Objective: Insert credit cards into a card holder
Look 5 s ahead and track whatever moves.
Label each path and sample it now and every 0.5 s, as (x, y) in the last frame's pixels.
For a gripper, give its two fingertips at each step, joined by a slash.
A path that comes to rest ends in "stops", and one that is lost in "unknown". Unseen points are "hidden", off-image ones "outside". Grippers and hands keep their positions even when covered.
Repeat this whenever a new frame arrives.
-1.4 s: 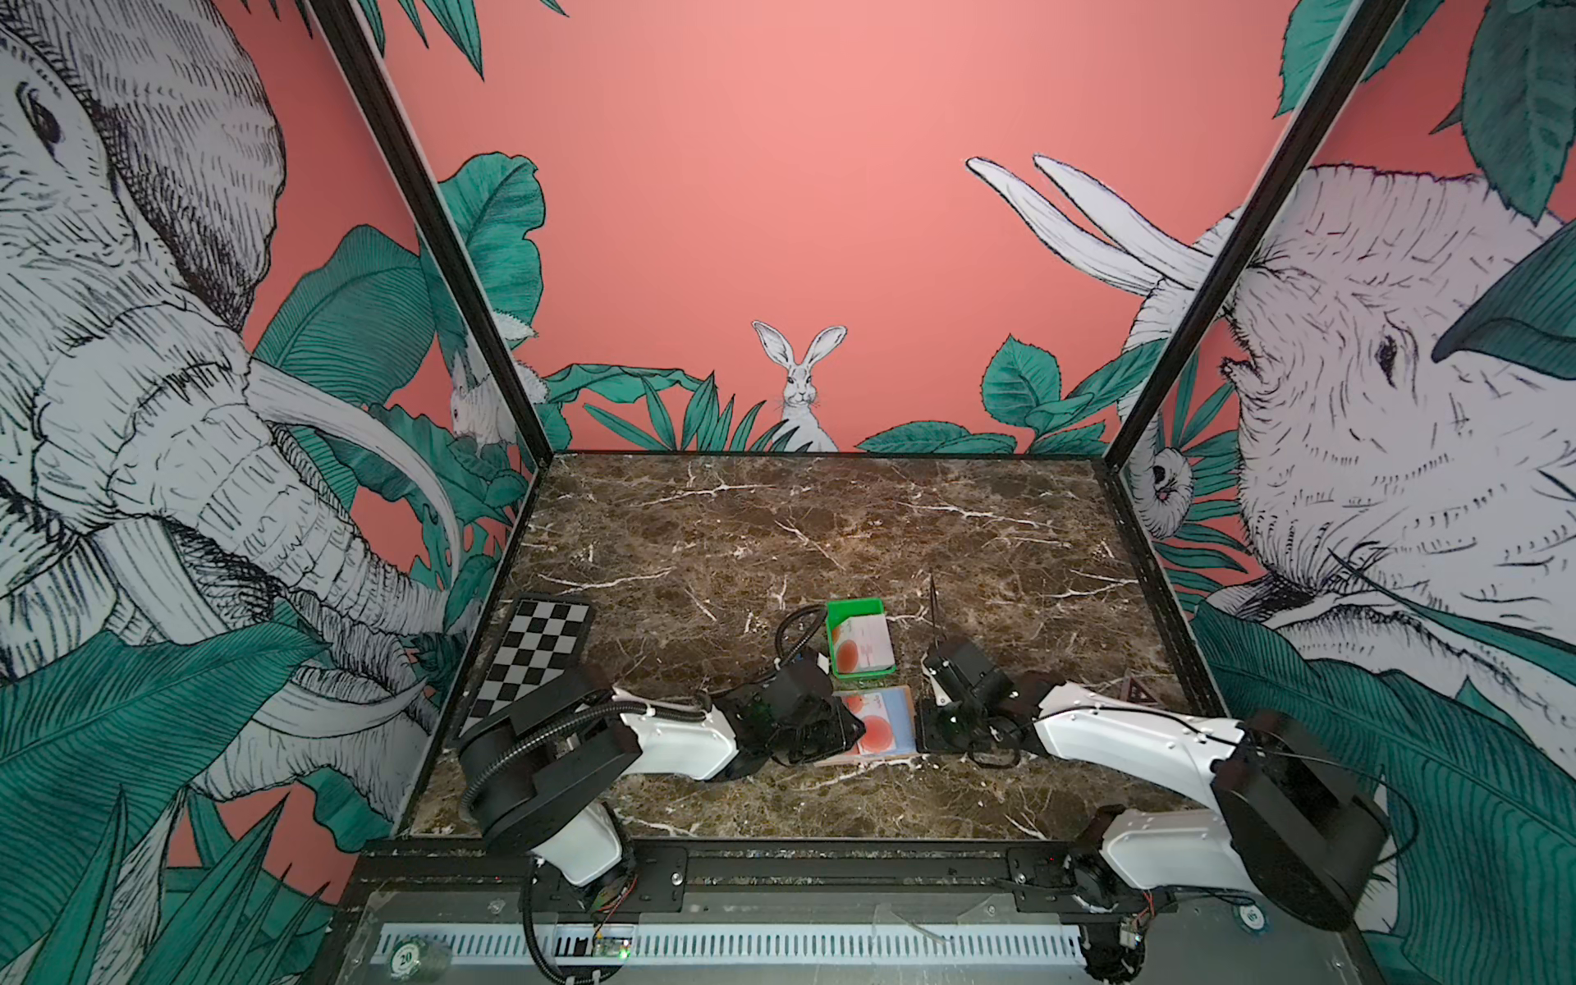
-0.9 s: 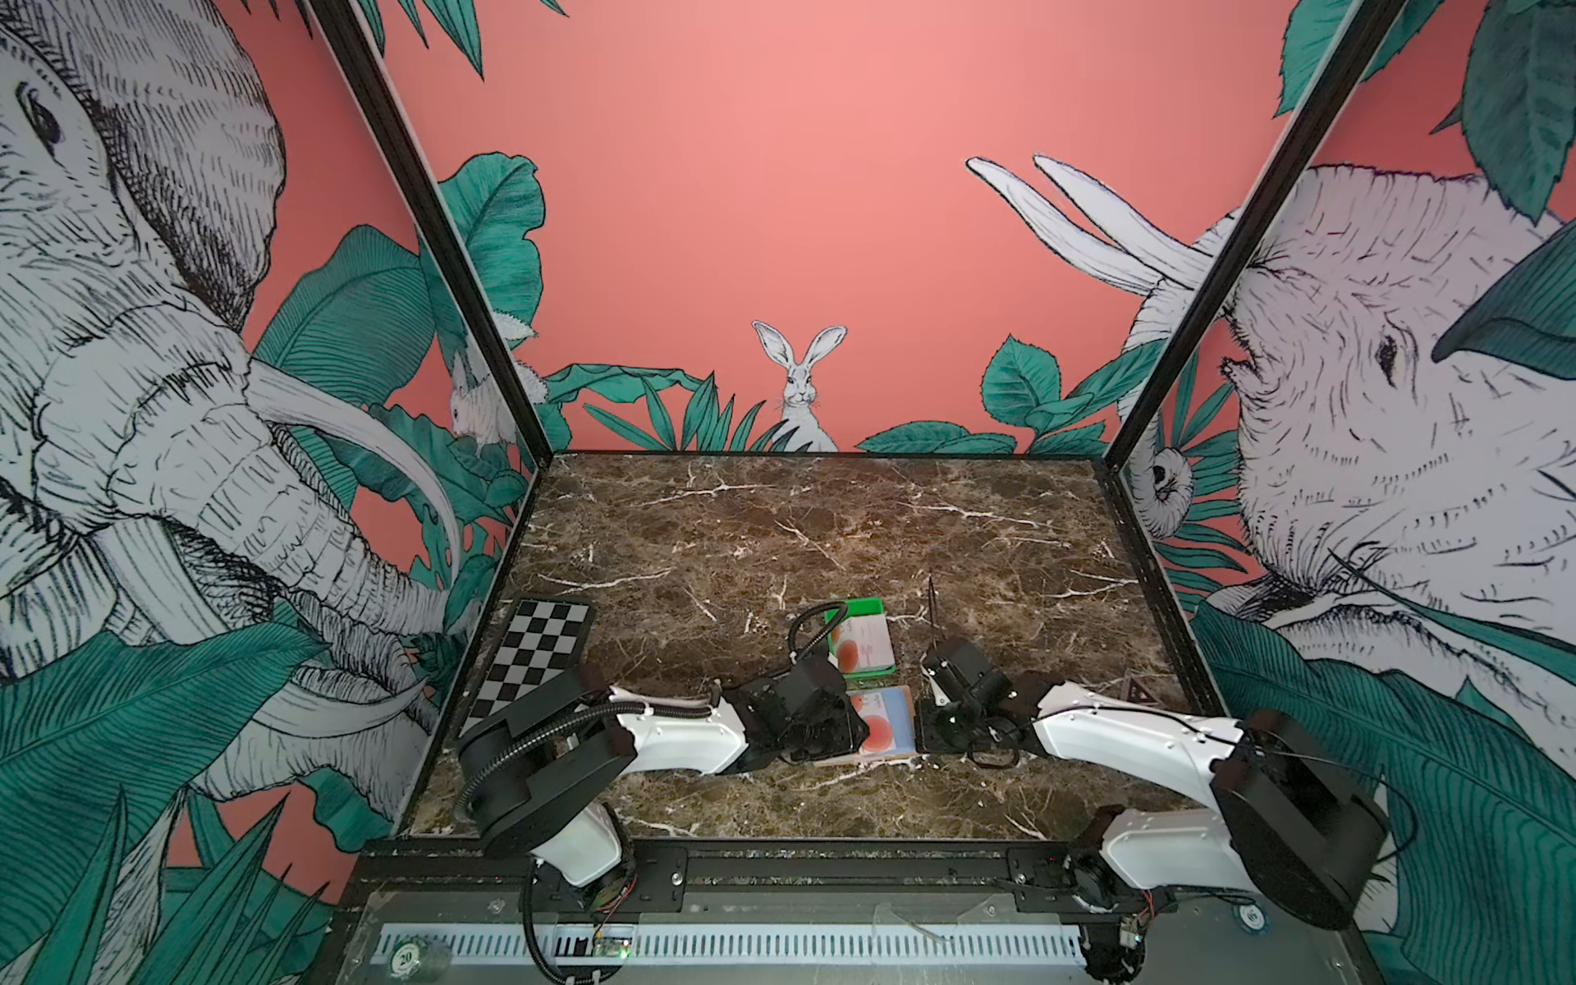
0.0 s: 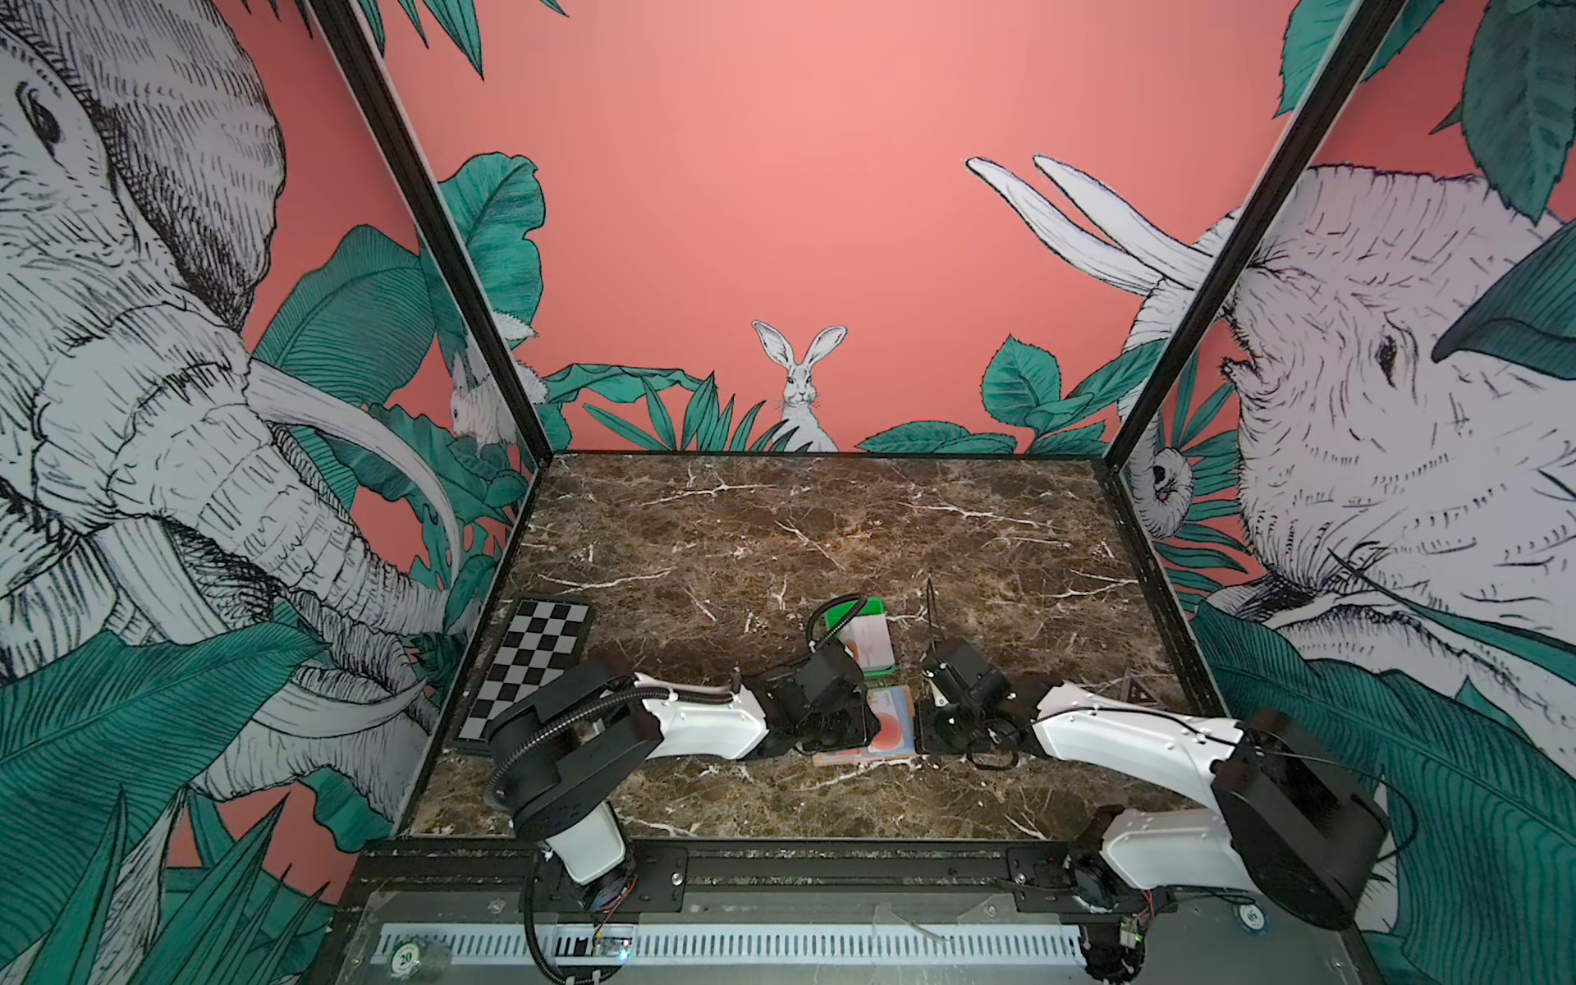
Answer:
left gripper: (879, 722)/(877, 729) (879, 722)/(877, 729) (879, 722)/(877, 729) (879, 720)/(877, 729) (881, 718)/(877, 732) (882, 715)/(877, 735) (864, 706)/(861, 740) (831, 704)/(831, 741) (835, 714)/(833, 737) (863, 719)/(860, 734) (885, 721)/(882, 734)

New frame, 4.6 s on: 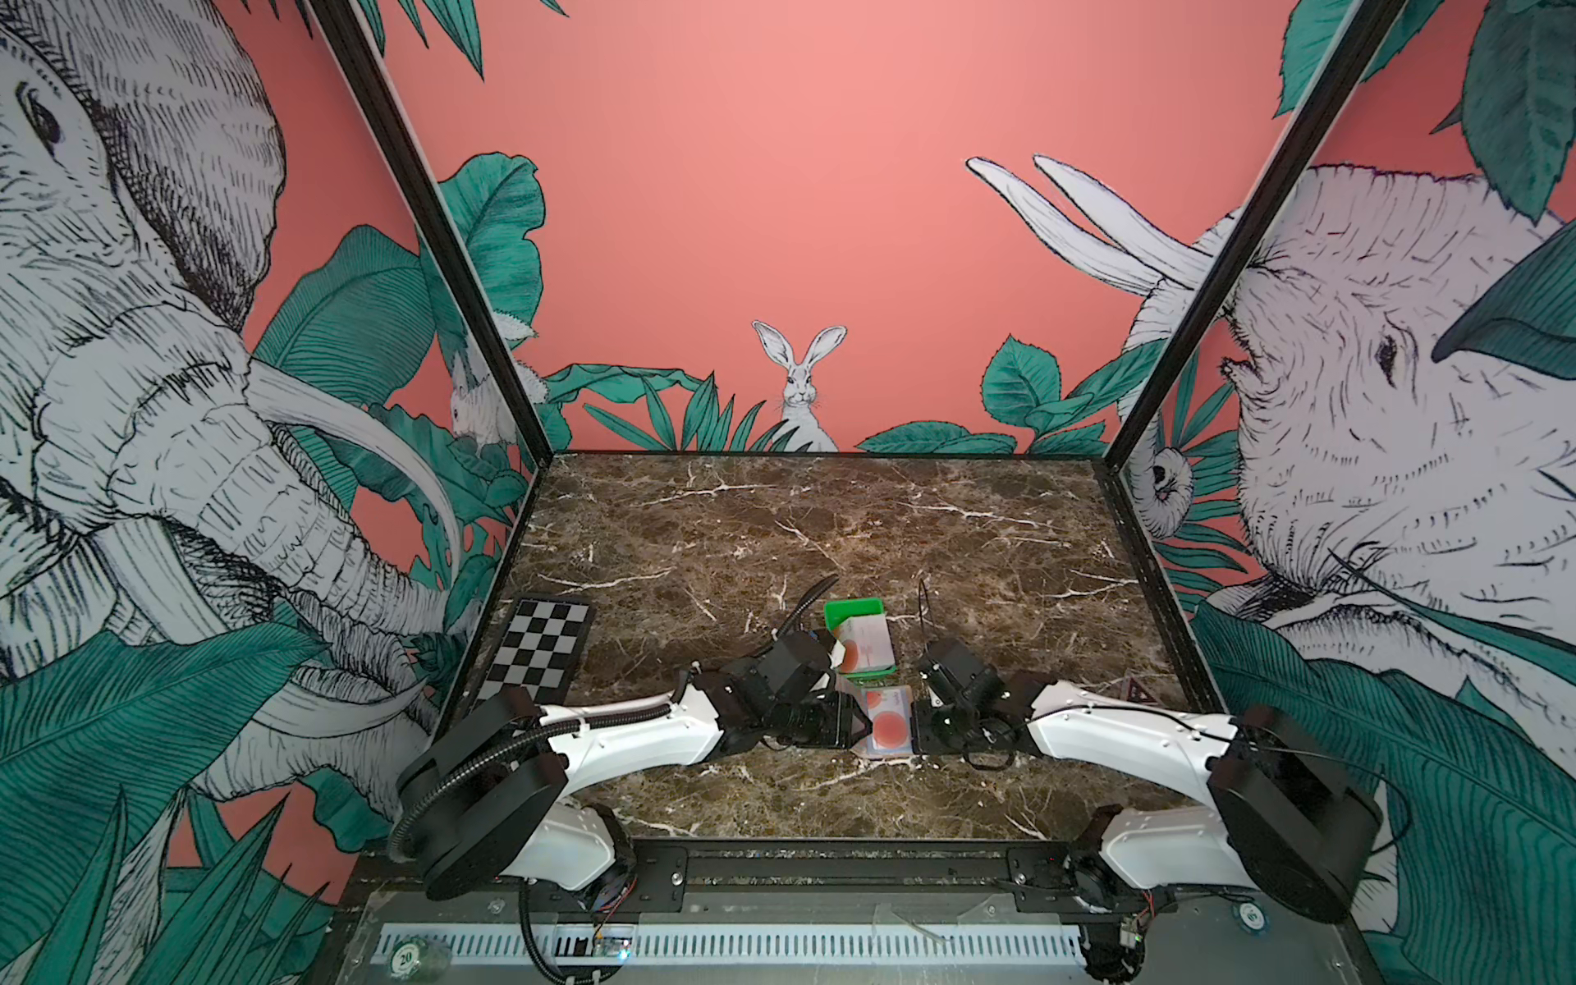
left gripper: (869, 719)/(867, 734) (888, 722)/(886, 734) (902, 724)/(899, 734) (893, 724)/(890, 734) stops
right gripper: (914, 707)/(916, 744) (914, 707)/(916, 745) (915, 706)/(917, 745) (921, 699)/(923, 741) (910, 692)/(913, 733) (898, 690)/(902, 730) (902, 691)/(906, 730) (928, 697)/(933, 738) (952, 701)/(957, 743) (943, 699)/(945, 727) (933, 696)/(933, 716)

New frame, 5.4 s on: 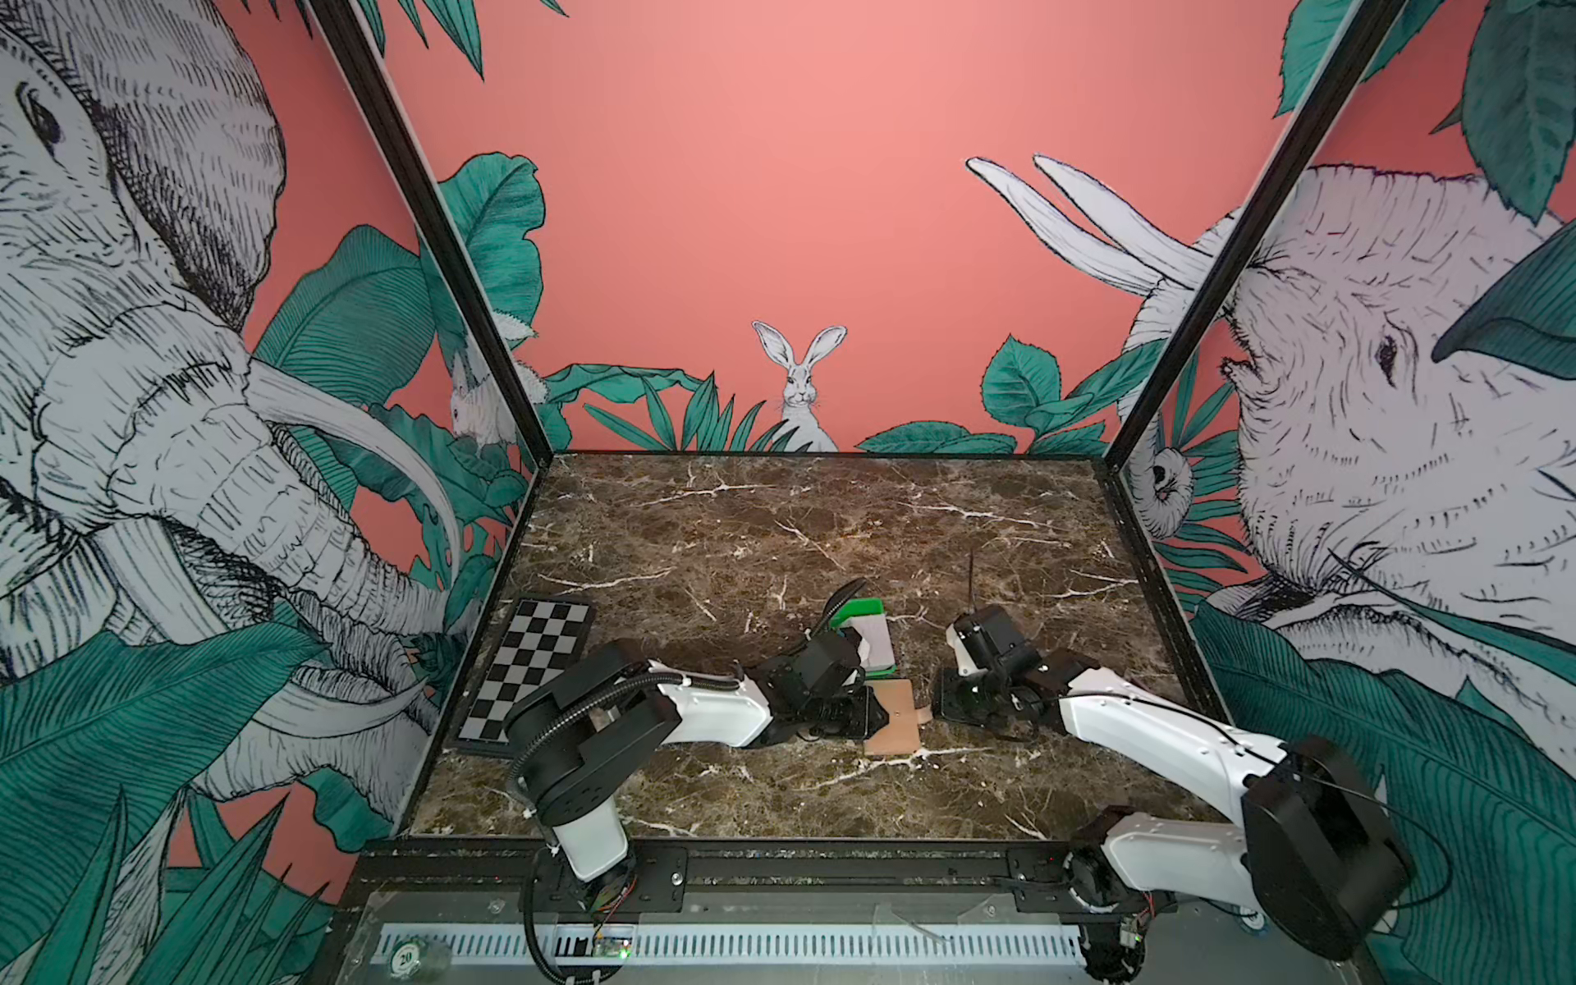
right gripper: (931, 702)/(931, 714) (914, 698)/(916, 710) (901, 697)/(904, 711) (895, 699)/(897, 714) (889, 702)/(891, 714) (889, 704)/(891, 716) (889, 704)/(891, 717) (887, 705)/(890, 717) (882, 707)/(884, 719) (885, 710)/(888, 723) (891, 712)/(897, 726)

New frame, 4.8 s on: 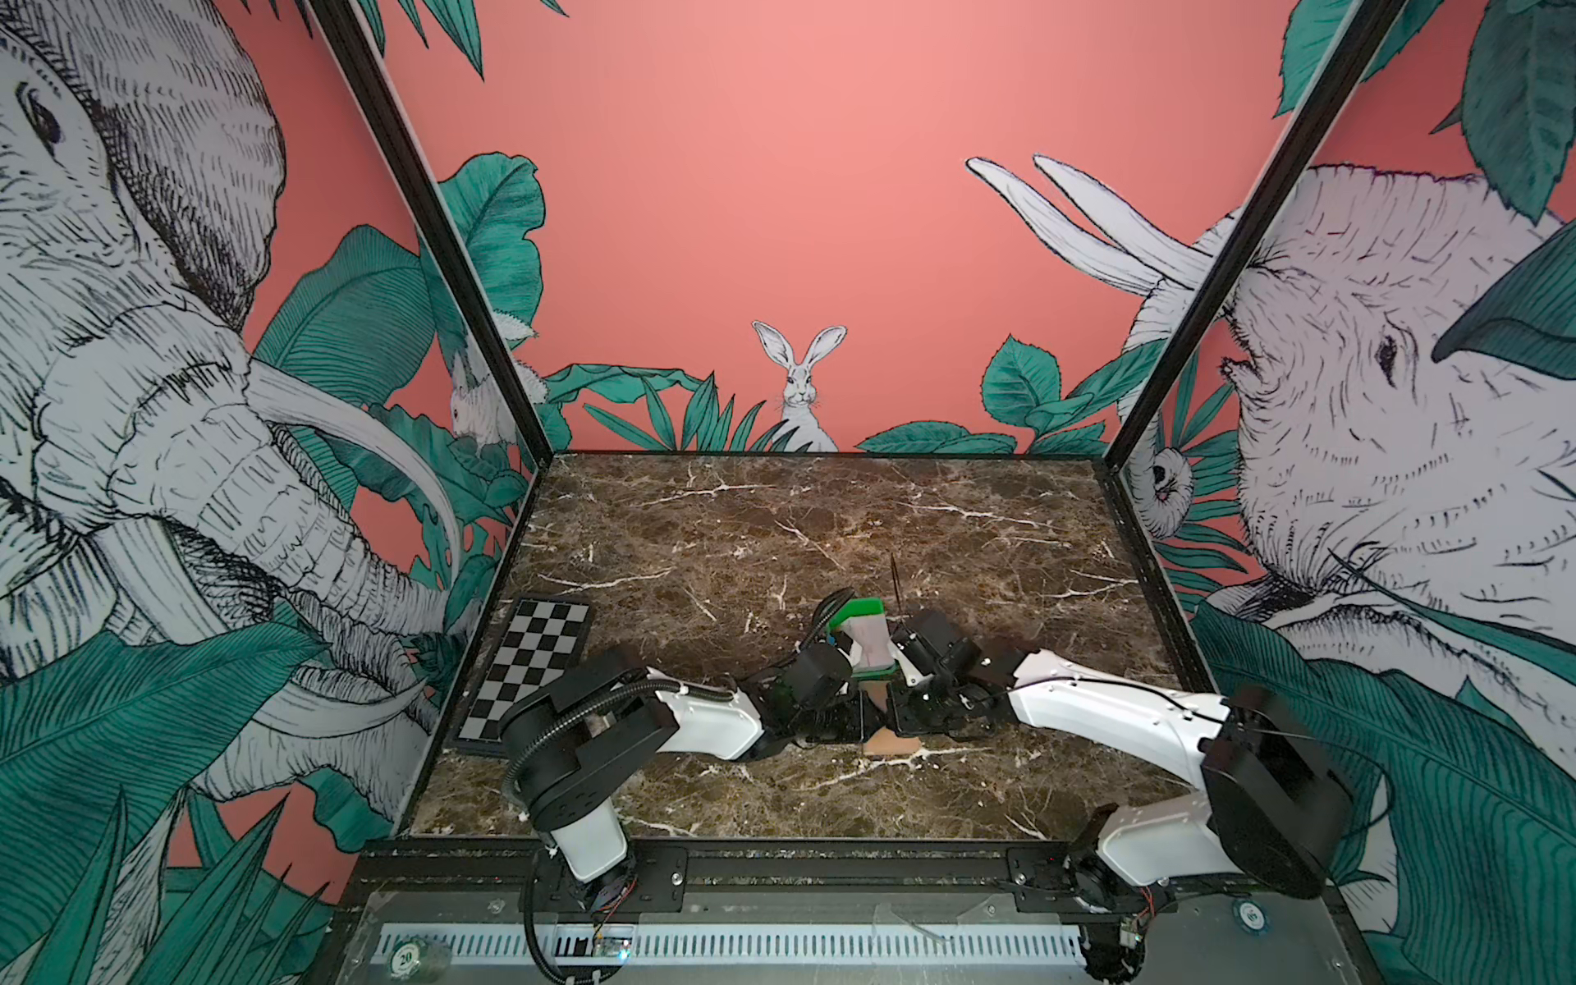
left gripper: (886, 717)/(884, 726) (872, 719)/(870, 731) (850, 686)/(847, 716) (803, 656)/(799, 694) (746, 648)/(743, 688) (689, 634)/(684, 671) (673, 615)/(668, 646) (670, 605)/(666, 635) stops
right gripper: (889, 714)/(894, 729) (893, 708)/(902, 723) (910, 697)/(918, 725) (931, 675)/(937, 715) (965, 670)/(970, 710) (979, 656)/(982, 689) (988, 631)/(990, 663) (1000, 611)/(1002, 642) (1012, 593)/(1015, 623) stops

